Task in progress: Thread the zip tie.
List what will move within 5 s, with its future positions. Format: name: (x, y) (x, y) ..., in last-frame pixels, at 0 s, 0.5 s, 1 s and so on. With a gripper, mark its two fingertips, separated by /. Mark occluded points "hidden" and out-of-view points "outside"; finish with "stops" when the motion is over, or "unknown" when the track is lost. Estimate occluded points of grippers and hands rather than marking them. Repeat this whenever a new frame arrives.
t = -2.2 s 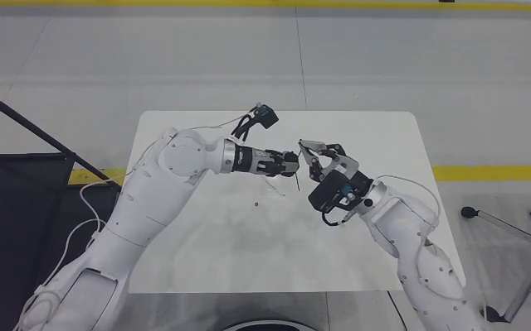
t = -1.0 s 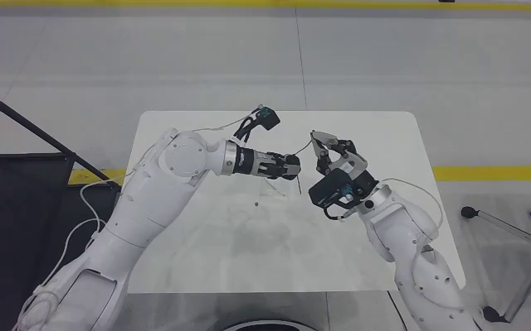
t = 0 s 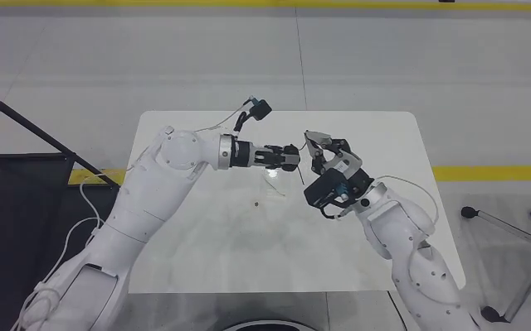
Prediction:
black zip tie: (299, 157) (297, 157) (296, 153) (297, 154) (297, 155) (296, 155) (295, 153) (295, 153) (295, 154) (291, 145) (292, 143)
robot's left gripper: (301, 159)/(302, 159) (301, 156)/(301, 156) (299, 152)/(299, 152) (299, 153)/(299, 153) (298, 154)/(299, 154) (300, 156)/(300, 156) (300, 152)/(300, 152) (299, 152)/(300, 152) (301, 154)/(301, 155) (294, 143)/(294, 144) (295, 137)/(295, 138)
robot's right gripper: (304, 132)/(305, 132) (288, 151)/(321, 116) (286, 154)/(318, 118) (283, 163)/(298, 137) (290, 156)/(296, 146) (291, 152)/(291, 151) (291, 153)/(291, 152) (293, 152)/(293, 151) (292, 152)/(293, 151) (293, 158)/(310, 134) (294, 185)/(332, 145)

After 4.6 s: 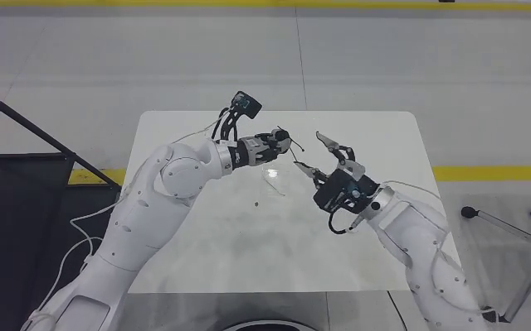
black zip tie: (290, 143) (293, 143) (295, 143) (295, 144) (295, 144) (297, 142) (301, 138) (298, 146) (294, 153) stops
robot's left gripper: (292, 140)/(292, 140) (295, 138)/(295, 138) (296, 140)/(296, 140) (297, 141)/(298, 141) (298, 143)/(298, 143) (297, 143)/(298, 144) (275, 135)/(287, 142) (279, 139)/(275, 131) (287, 138)/(284, 132) (290, 139)/(288, 135) (285, 131)/(285, 131)
robot's right gripper: (293, 166)/(321, 130) (294, 185)/(333, 144) (296, 176)/(329, 144) (294, 161)/(305, 149) (292, 158)/(299, 150) (299, 151)/(299, 151) (308, 149)/(308, 149) (307, 158)/(307, 158) (300, 163)/(300, 162) stops

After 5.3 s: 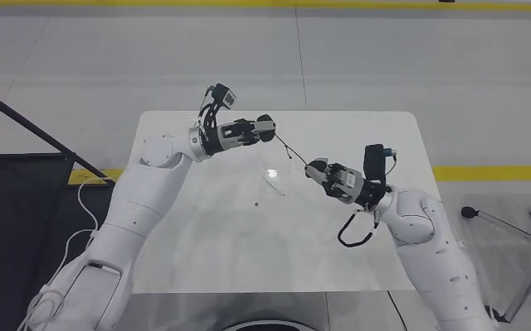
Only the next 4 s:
black zip tie: (289, 150) (290, 150) (288, 154) (275, 161) (277, 175) (280, 177) stops
robot's left gripper: (276, 124)/(276, 124) (266, 116)/(266, 116) (271, 123)/(270, 122) (245, 116)/(249, 98) (236, 118)/(242, 99) (236, 120)/(240, 102) (238, 122)/(243, 103) stops
robot's right gripper: (305, 166)/(305, 166) (312, 174)/(312, 173) (306, 168)/(307, 167) (294, 173)/(294, 173) (294, 183)/(294, 182) (293, 187)/(294, 186) (287, 200)/(292, 183) (283, 203)/(303, 160) (313, 174)/(358, 135)

